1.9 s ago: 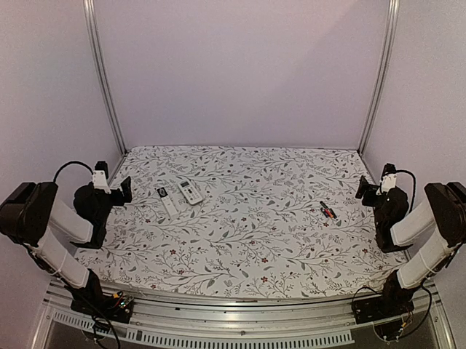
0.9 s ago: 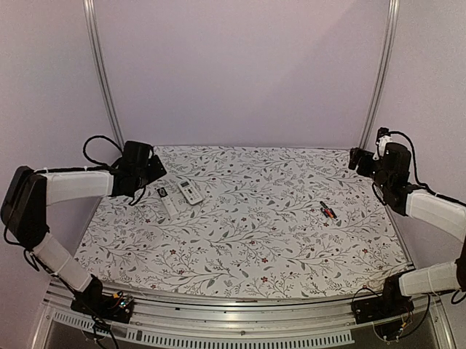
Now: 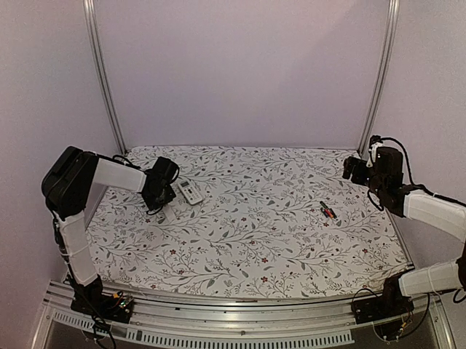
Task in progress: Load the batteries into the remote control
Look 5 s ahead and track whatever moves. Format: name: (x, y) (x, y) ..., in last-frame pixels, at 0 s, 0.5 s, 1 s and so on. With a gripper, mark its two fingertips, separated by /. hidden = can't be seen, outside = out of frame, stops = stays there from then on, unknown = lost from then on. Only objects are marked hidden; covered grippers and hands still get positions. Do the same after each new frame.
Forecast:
slim white remote control: (166, 205) (168, 167) (209, 146) (223, 152) (229, 154) (240, 142) (241, 148) (240, 152) (236, 147) (229, 130) (223, 114)
white battery cover: hidden hidden (216, 147) (229, 152) (234, 155) (245, 142) (246, 148) (246, 151) (241, 145) (234, 127) (228, 110)
robot's left gripper: (158, 202)/(164, 199) (165, 160)/(172, 157) (211, 131)/(215, 137) (231, 141)/(233, 151) (231, 138)/(233, 147) (207, 119)/(223, 141) (227, 136)/(234, 155) (243, 156)/(245, 163) (235, 145)/(238, 150) (221, 109)/(223, 109) (224, 114)/(225, 113)
robot's right gripper: (346, 161)/(370, 168) (330, 152)/(353, 152) (252, 161)/(261, 131) (228, 178)/(229, 151) (226, 171)/(225, 162) (240, 156)/(244, 150) (247, 171)/(250, 164) (246, 174)/(248, 166) (250, 189)/(259, 156) (250, 159)/(263, 120) (235, 146)/(242, 122)

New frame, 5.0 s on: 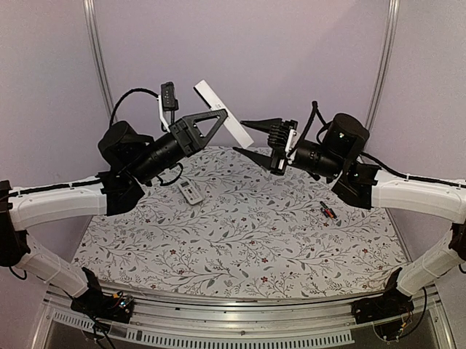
slim white remote control: (224, 114) (223, 114) (222, 114) (221, 113) (220, 113) (219, 113) (219, 113) (219, 113) (214, 115) (200, 113) (190, 114)
white battery cover: (228, 111) (227, 110) (225, 109) (225, 109) (223, 109) (223, 108) (223, 108) (224, 106) (233, 93) (265, 89) (277, 174)
robot's left gripper: (224, 114)/(225, 113) (220, 111)/(222, 109) (221, 114)/(222, 113) (219, 113)/(221, 112) (218, 112)/(220, 111) (218, 112)/(220, 111) (218, 113)/(220, 112) (218, 113)/(220, 112) (216, 117)/(218, 116) (196, 109)/(199, 109) (188, 113)/(192, 114)
robot's right gripper: (234, 147)/(242, 123) (240, 130)/(244, 120) (239, 151)/(249, 126) (253, 139)/(261, 123) (254, 138)/(259, 127) (252, 136)/(254, 129) (251, 134)/(253, 130) (252, 132)/(252, 131) (259, 112)/(259, 112) (289, 108)/(289, 108) (290, 189)/(290, 189)

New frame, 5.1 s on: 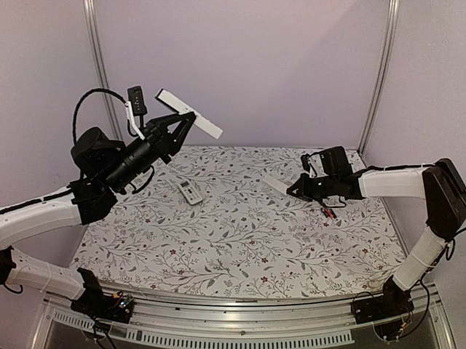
slim white remote control: (189, 114) (189, 114) (189, 115) (199, 127) (209, 141) (217, 151) (226, 174) (243, 232) (246, 248) stops
white battery cover: (278, 185) (279, 198) (275, 203) (275, 204) (275, 204) (275, 204) (275, 204) (275, 204) hidden hidden (275, 204)
robot's left gripper: (188, 113)/(192, 115) (189, 114)/(193, 115) (189, 114)/(194, 116) (210, 137)/(213, 145) (224, 157)/(225, 167) (225, 157)/(226, 167) (207, 133)/(217, 163) (170, 133)/(191, 143) (166, 134)/(188, 142) (165, 134)/(187, 142) (166, 139)/(188, 147)
robot's right gripper: (289, 191)/(289, 191) (289, 204)/(290, 205) (291, 205)/(296, 208) (272, 149)/(277, 126) (237, 182)/(235, 150) (229, 176)/(228, 165) (237, 182)/(239, 172) (255, 242)/(256, 235) (256, 256)/(256, 248) (256, 258)/(256, 242) (269, 180)/(276, 171)

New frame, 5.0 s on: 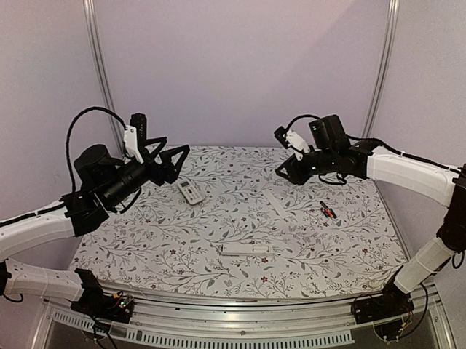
red battery: (328, 212) (328, 212) (328, 212) (328, 212) (328, 212) (328, 212) (328, 212) (328, 212) (328, 212) (328, 212) (312, 208)
robot's left gripper: (166, 140)/(188, 148) (171, 156)/(193, 164) (174, 186)/(194, 192) (174, 196)/(194, 201) (175, 195)/(196, 200) (175, 193)/(195, 198) (175, 192)/(195, 198) (175, 190)/(196, 196) (175, 190)/(196, 196) (174, 188)/(195, 194) (172, 186)/(193, 191)
robot's right gripper: (276, 173)/(284, 167) (318, 189)/(326, 188) (323, 198)/(330, 197) (323, 200)/(329, 199) (324, 206)/(329, 205) (327, 208)/(330, 207) (328, 212)/(331, 211) (328, 211)/(331, 210) (326, 214)/(329, 213) (326, 214)/(328, 214) (327, 204)/(328, 204)

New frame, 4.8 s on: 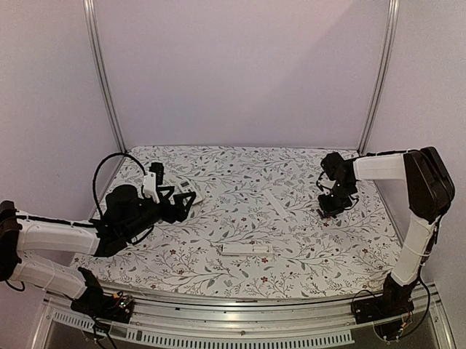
red battery: (328, 212) (293, 204) (265, 217) (240, 239) (228, 239) (229, 236) (229, 236) hidden (240, 230) (246, 229) (255, 237)
robot's left gripper: (174, 188)/(194, 194) (172, 189)/(193, 195) (204, 215)/(214, 240) (213, 231)/(217, 258) (211, 229)/(216, 254) (212, 201)/(223, 216) (177, 192)/(196, 198) (174, 185)/(195, 191) stops
robot's right gripper: (327, 215)/(329, 214) (302, 192)/(303, 191) (266, 220)/(266, 219) (259, 241)/(259, 240) (257, 240)/(257, 240) (250, 217)/(255, 209) (221, 232)/(235, 223) (227, 237)/(236, 232) (233, 233)/(234, 233) (247, 225)/(248, 224) (254, 236)/(254, 235)

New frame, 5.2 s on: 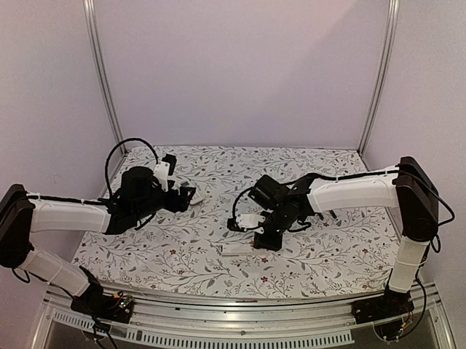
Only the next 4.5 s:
robot's right gripper: (257, 245)/(257, 244) (258, 245)/(258, 244) (259, 248)/(259, 246) (259, 247)/(259, 242) (260, 247)/(260, 242) (257, 248)/(257, 242) (260, 200)/(264, 193) (326, 187)/(334, 186) (323, 205)/(332, 203) (323, 206)/(328, 205)

